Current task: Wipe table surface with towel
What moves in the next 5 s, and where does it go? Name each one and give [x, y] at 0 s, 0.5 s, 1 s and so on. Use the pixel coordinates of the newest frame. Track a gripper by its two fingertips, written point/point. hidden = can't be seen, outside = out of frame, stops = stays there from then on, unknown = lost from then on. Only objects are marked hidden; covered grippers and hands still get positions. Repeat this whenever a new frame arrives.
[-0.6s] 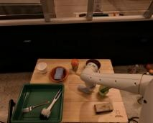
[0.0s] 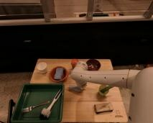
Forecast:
blue-gray towel: [76, 89] [79, 91] [82, 92] [82, 93] [81, 92] stops
robot's right gripper: [81, 89]/[81, 88] [85, 96]/[84, 95] [90, 94]/[89, 93] [87, 91]/[87, 90] [86, 91]/[85, 90] stops

